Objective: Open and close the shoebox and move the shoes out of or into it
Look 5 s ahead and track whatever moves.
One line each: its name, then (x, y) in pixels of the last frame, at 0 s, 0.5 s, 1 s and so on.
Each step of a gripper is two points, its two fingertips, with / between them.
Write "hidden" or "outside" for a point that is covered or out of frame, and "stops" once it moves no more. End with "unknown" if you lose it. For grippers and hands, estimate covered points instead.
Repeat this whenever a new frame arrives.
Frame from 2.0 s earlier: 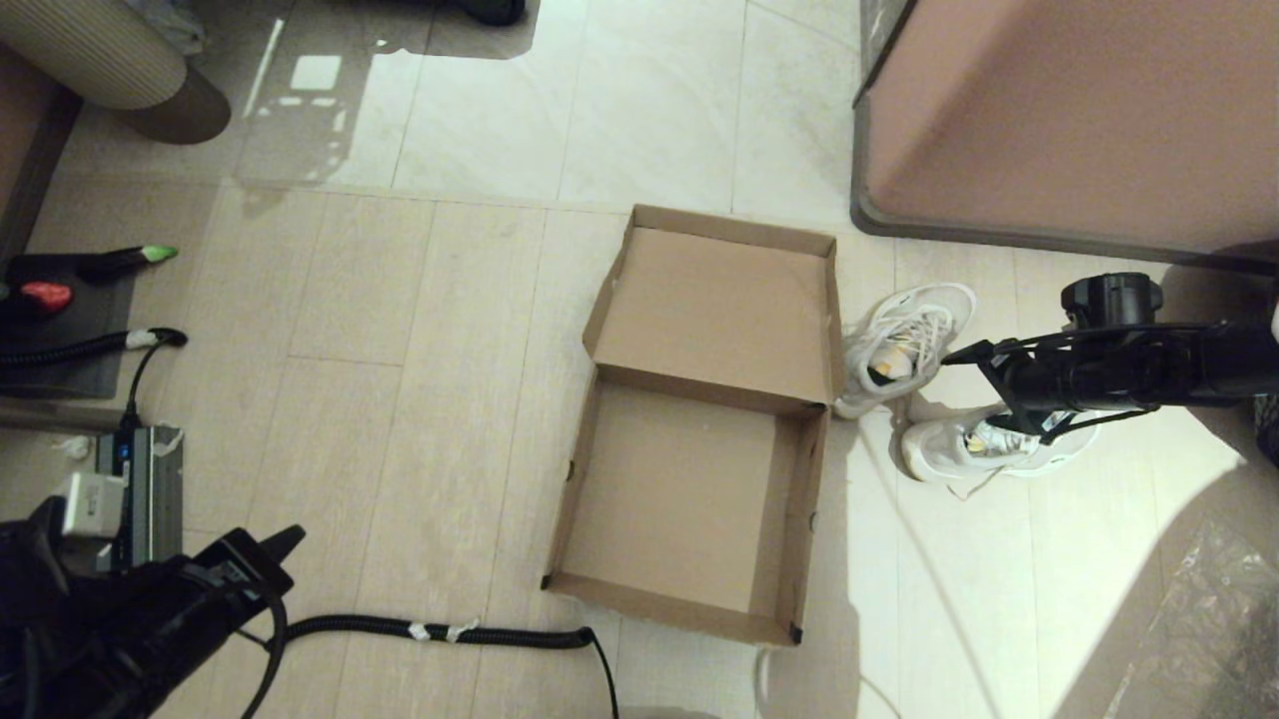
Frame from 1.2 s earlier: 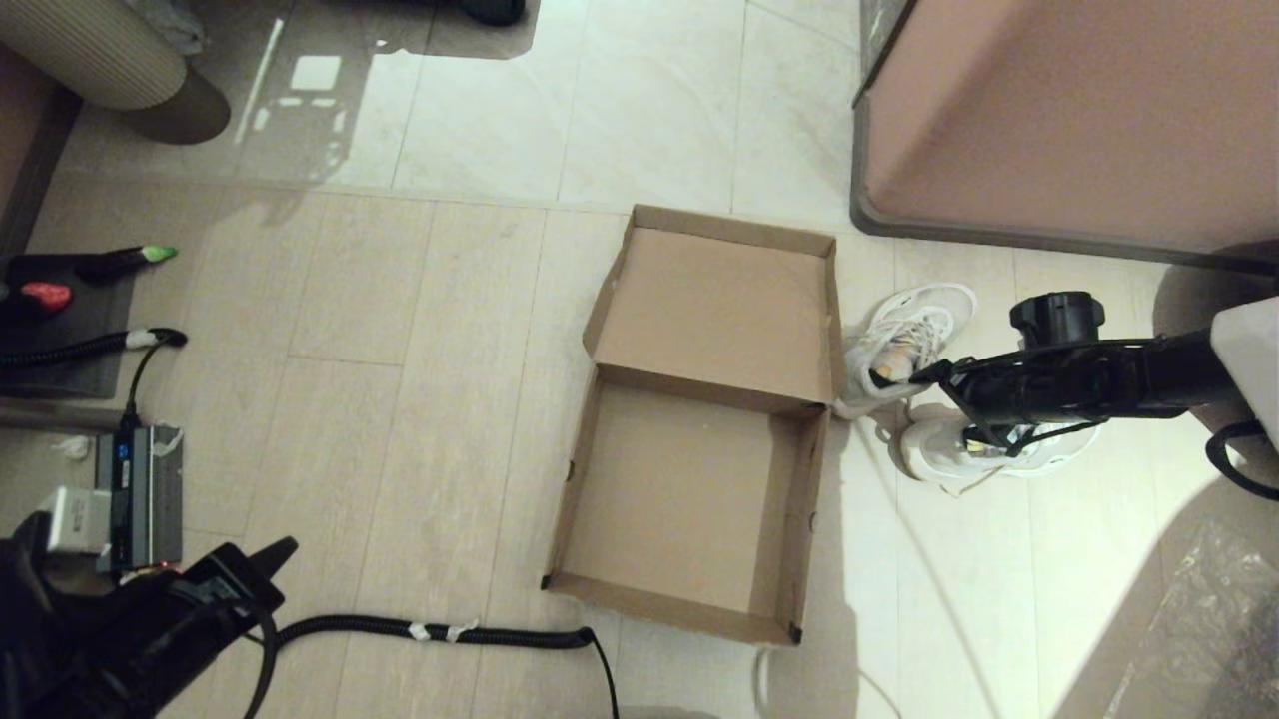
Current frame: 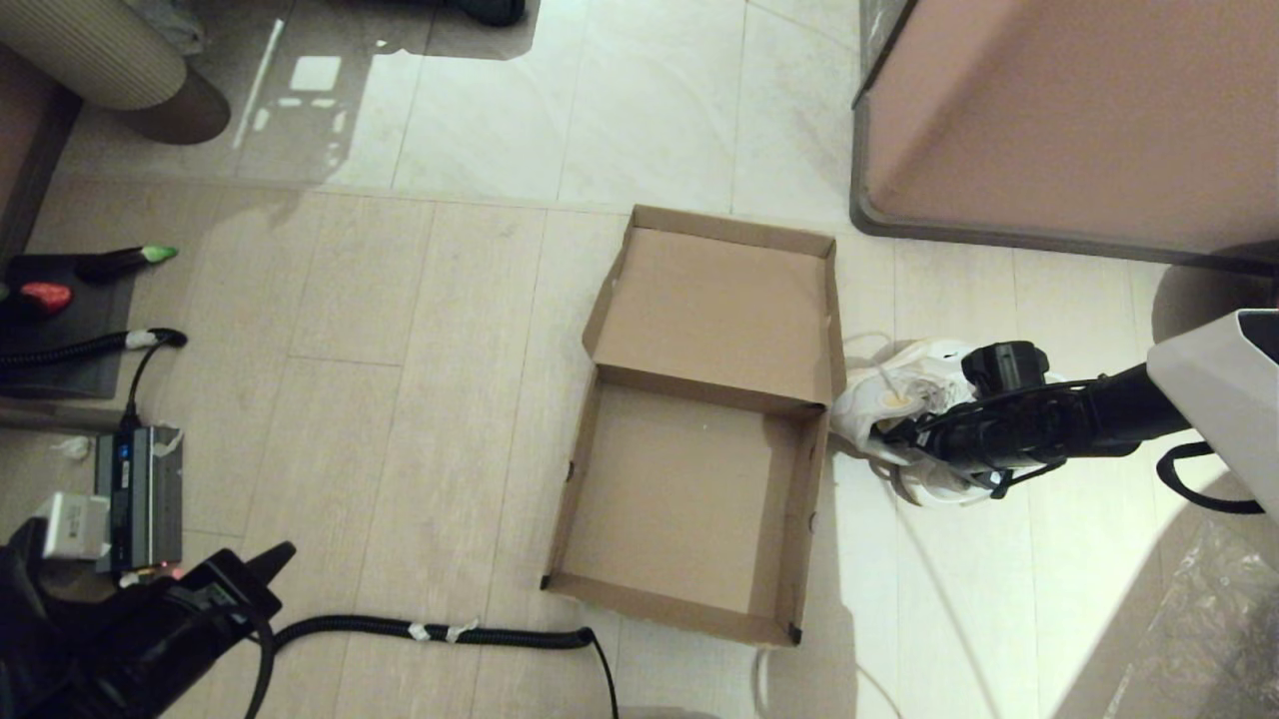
brown cardboard shoebox: (699, 425) (699, 425) (696, 425) (693, 425) (692, 428) (690, 436) (688, 448) stops
white sneaker: (911, 393) (915, 385) (913, 382) (907, 384) (905, 387) (896, 392) (879, 397) (884, 422) (892, 445) (864, 444) (824, 448)
white sneaker: (983, 449) (986, 446) (982, 444) (971, 449) (964, 449) (960, 472) (958, 512) (989, 518) (1019, 510) (988, 503) (945, 498)
robot's left gripper: (278, 560)/(281, 558) (279, 559)/(281, 557) (279, 559)/(282, 557) (278, 561)/(281, 559) (277, 566)/(280, 564) (277, 566)/(279, 564) (278, 563)/(281, 561) (286, 555)/(289, 553) (300, 540)/(302, 538) stops
robot's right gripper: (887, 437)/(951, 473) (883, 399)/(942, 435) (871, 397)/(929, 432) (851, 396)/(908, 430) (854, 407)/(913, 442) (858, 416)/(901, 441) (876, 443)/(897, 455) (907, 471)/(928, 481) (955, 467)/(976, 477) (975, 461)/(998, 471) (892, 468)/(914, 474)

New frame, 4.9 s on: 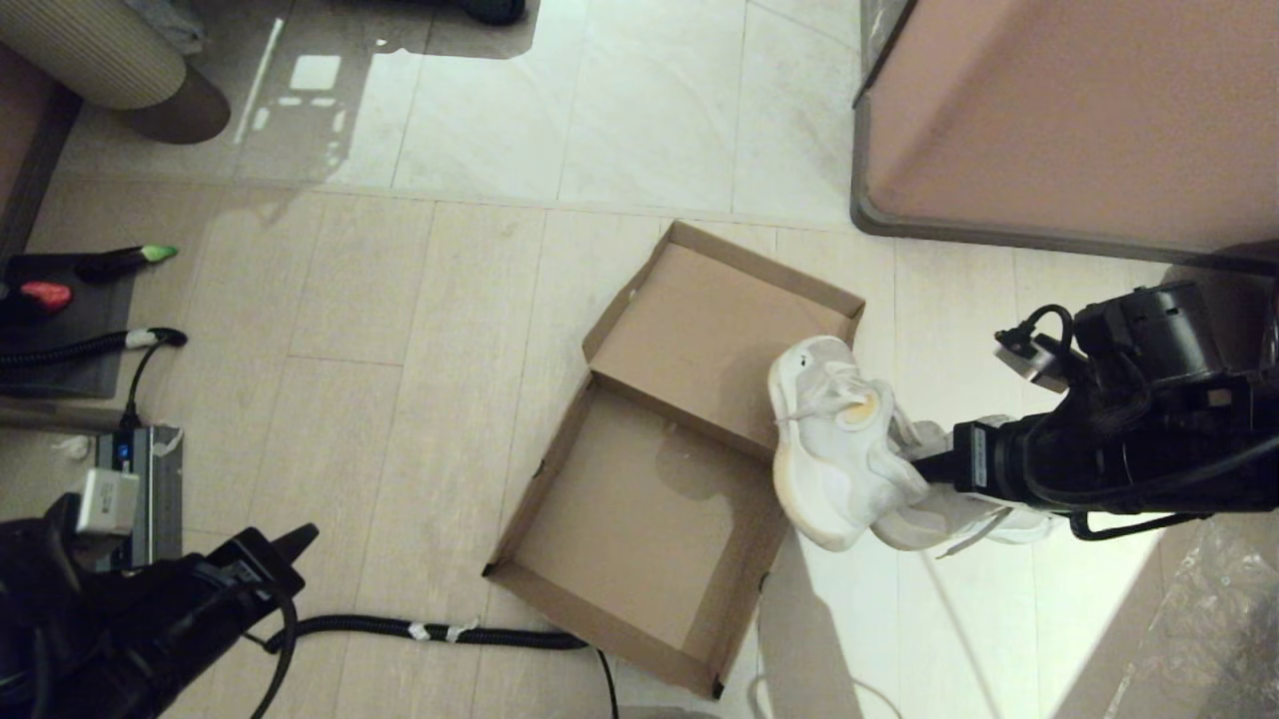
white sneaker: (839, 443) (724, 479) (643, 467) (624, 497) (605, 527) (606, 533) (616, 526) (619, 527) (627, 523) stops
white sneaker: (961, 497) (844, 500) (761, 485) (754, 491) (746, 497) (738, 505) (732, 511) (736, 508) (741, 497) stops
robot's left gripper: (301, 541)/(304, 540) (298, 543)/(301, 541) (295, 554)/(298, 552) (294, 561)/(296, 560) (291, 566)/(294, 565) (285, 574)/(288, 572) (280, 578)/(283, 576) (282, 578)/(285, 576) (298, 561)/(301, 560) stops
robot's right gripper: (907, 465)/(928, 471) (794, 494)/(817, 494) (692, 490)/(715, 486) (644, 534)/(667, 527) (634, 552)/(656, 545) (615, 551)/(668, 536) (624, 527)/(697, 514) (727, 439)/(785, 442) (783, 414)/(786, 414) (813, 425)/(816, 425) (781, 423)/(784, 423)

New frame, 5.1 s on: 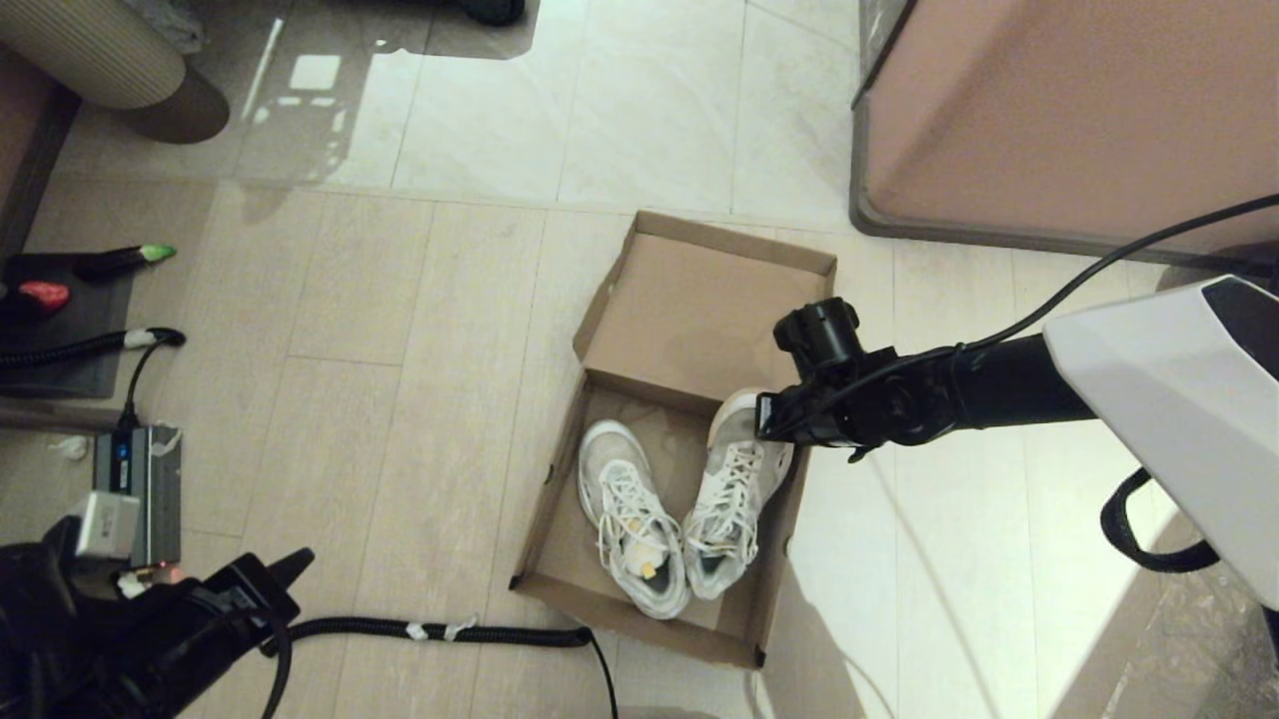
brown cardboard shoebox: (677, 439) (677, 439) (677, 439) (677, 439) (675, 449) (671, 463) stops
white sneaker: (632, 519) (632, 519) (632, 519) (632, 519) (623, 526) (614, 538) stops
white sneaker: (735, 493) (729, 495) (730, 494) (731, 491) (717, 501) (683, 514) (669, 517) stops
robot's left gripper: (297, 567)/(300, 565) (299, 564)/(302, 563) (300, 568)/(303, 567) (304, 559)/(307, 558) (315, 549)/(317, 548) (320, 541)/(323, 540) (321, 518)/(324, 516) (412, 436)/(414, 434) (486, 441)/(488, 440) (533, 414)/(535, 414) (549, 416)/(551, 416)
robot's right gripper: (776, 421)/(778, 422) (701, 467)/(704, 467) (787, 408)/(789, 408) (804, 396)/(807, 396) (765, 398)/(768, 399) (693, 434)/(695, 434) (676, 453)/(679, 453) (729, 466)/(732, 465) (803, 498)/(807, 498) (837, 540)/(840, 540) (818, 551)/(821, 550)

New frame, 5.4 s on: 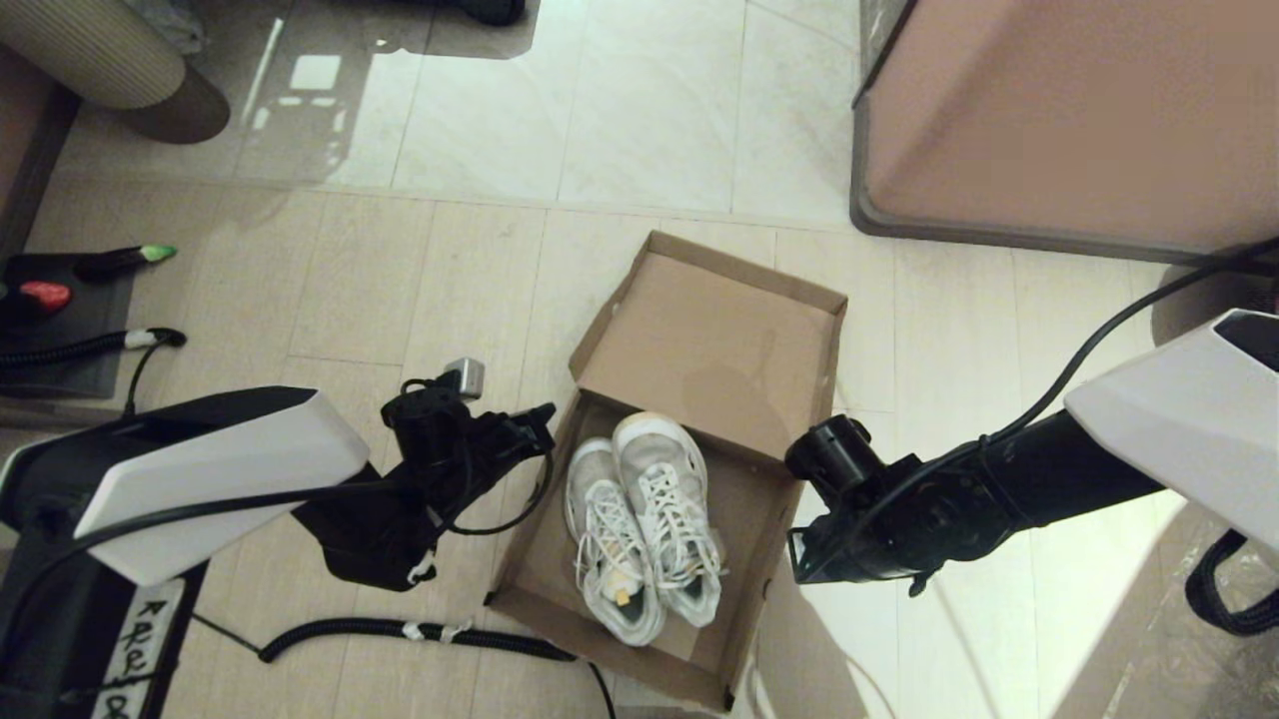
brown cardboard shoebox: (669, 467) (669, 467) (671, 466) (679, 450) (690, 437) (695, 442) (701, 447) stops
white sneaker: (611, 541) (611, 541) (615, 541) (639, 537) (662, 535) stops
white sneaker: (669, 517) (669, 517) (672, 516) (690, 497) (707, 481) (711, 486) stops
robot's left gripper: (552, 418)/(554, 417) (551, 414)/(553, 414) (548, 400)/(550, 399) (548, 397)/(550, 397) (550, 398)/(551, 397) (551, 399)/(553, 399) (553, 397)/(555, 397) (549, 402)/(551, 401) (538, 408)/(540, 408) (504, 431)/(506, 430) (468, 457)/(470, 456)
robot's right gripper: (804, 560)/(833, 559) (763, 536)/(824, 536) (771, 525)/(805, 527) (804, 501)/(807, 501) (821, 437)/(823, 436) (821, 461)/(824, 461) (820, 485)/(823, 485) (800, 488)/(842, 484) (797, 486)/(862, 480) (795, 492)/(874, 485) (758, 505)/(834, 493)

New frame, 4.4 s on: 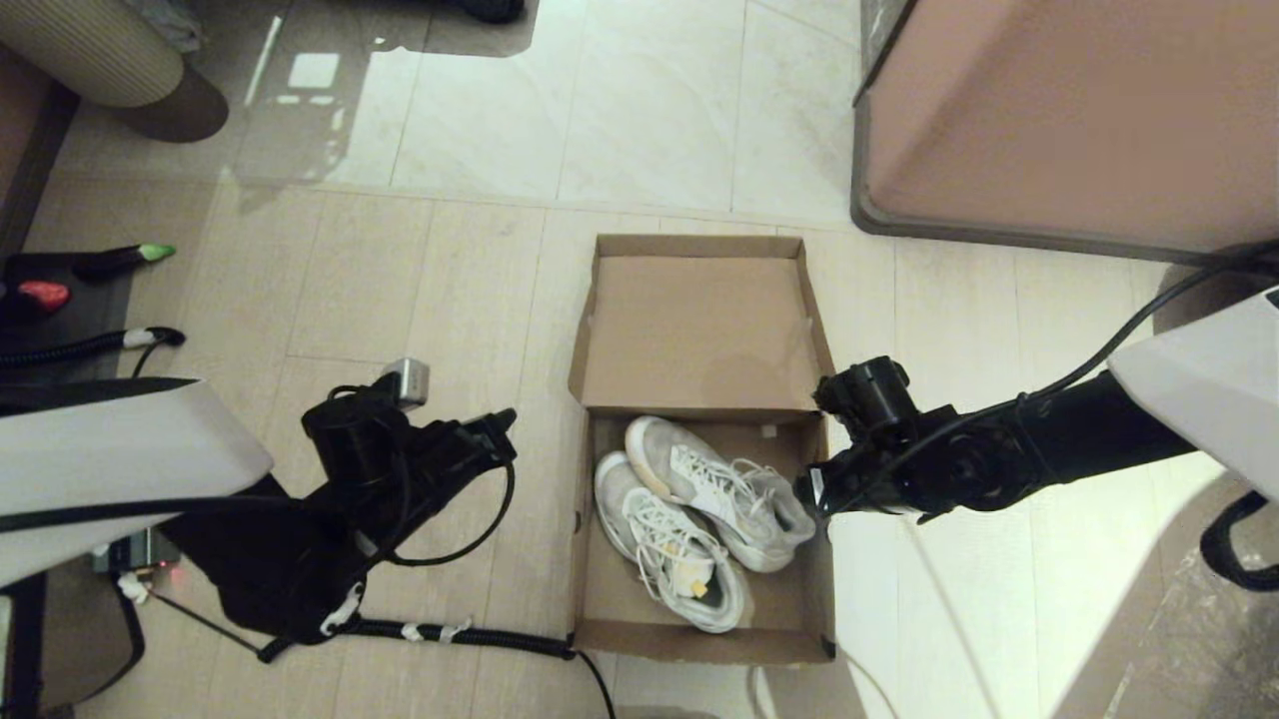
brown cardboard shoebox: (703, 449) (703, 449) (703, 449) (703, 449) (703, 449) (703, 449) (700, 440) (695, 423) stops
white sneaker: (717, 493) (717, 493) (717, 493) (717, 493) (725, 504) (747, 535) (745, 519) (741, 484) (738, 492) stops
robot's left gripper: (510, 423)/(512, 423) (477, 454)/(479, 453) (437, 459)/(440, 459) (418, 453)/(421, 452) (400, 455)/(403, 454) (395, 452)/(397, 451) (385, 454)/(387, 453) (387, 449)/(389, 448) (385, 450)/(388, 449) (386, 448)/(389, 447) (388, 438)/(390, 437)
robot's right gripper: (796, 487)/(873, 481) (765, 500)/(843, 491) (757, 513)/(797, 503) (761, 514)/(765, 512) (759, 524)/(762, 522) (769, 569)/(773, 567) (748, 528)/(751, 526) (760, 518)/(763, 517) (752, 536)/(767, 527) (733, 560)/(781, 531) (726, 573)/(787, 538)

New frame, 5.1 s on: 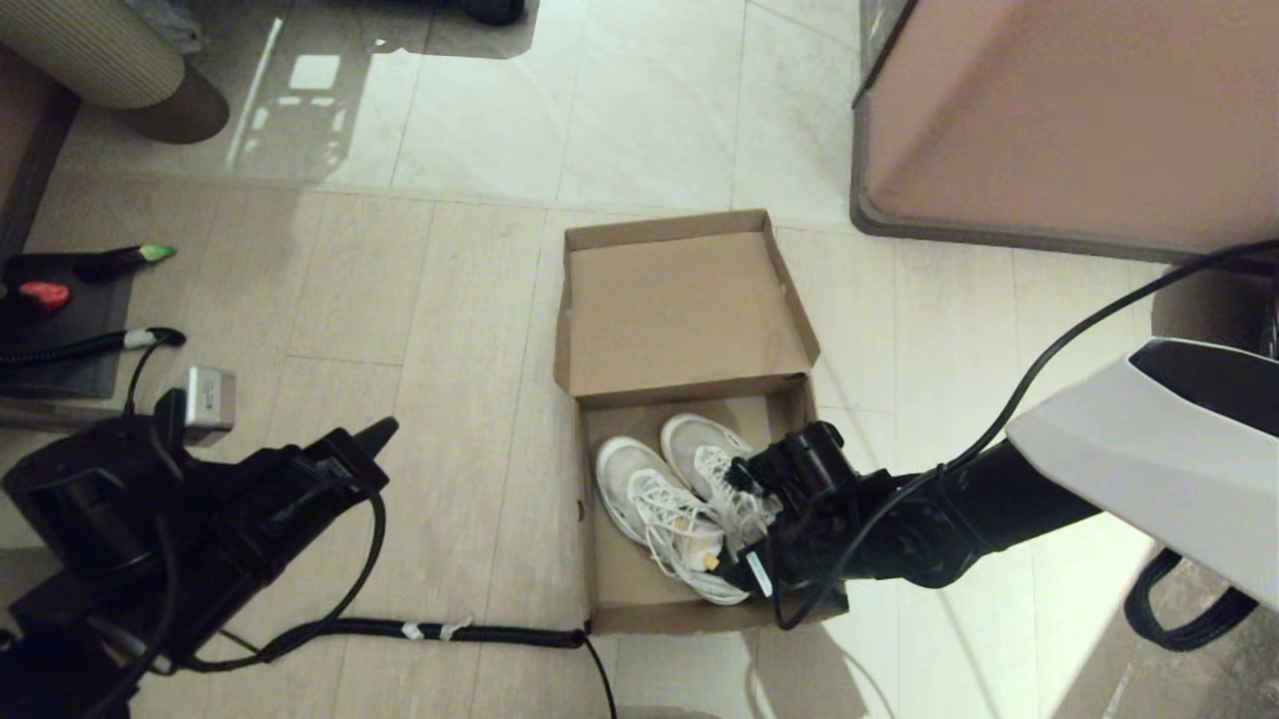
robot's left gripper: (388, 436)/(390, 435) (390, 438)/(393, 437) (395, 440)/(398, 439) (431, 410)/(434, 409) (515, 403)/(517, 402) (544, 401)/(546, 400) (550, 382)/(552, 381) (551, 395)/(554, 394) (563, 400)/(565, 399) stops
robot's right gripper: (726, 570)/(787, 535) (738, 548)/(802, 519) (736, 516)/(800, 490) (729, 515)/(797, 485) (816, 490)/(831, 485) (888, 475)/(890, 475) (879, 491)/(882, 492) (847, 471)/(849, 471) (840, 488)/(842, 488) (838, 515)/(841, 515) (823, 537)/(826, 537)

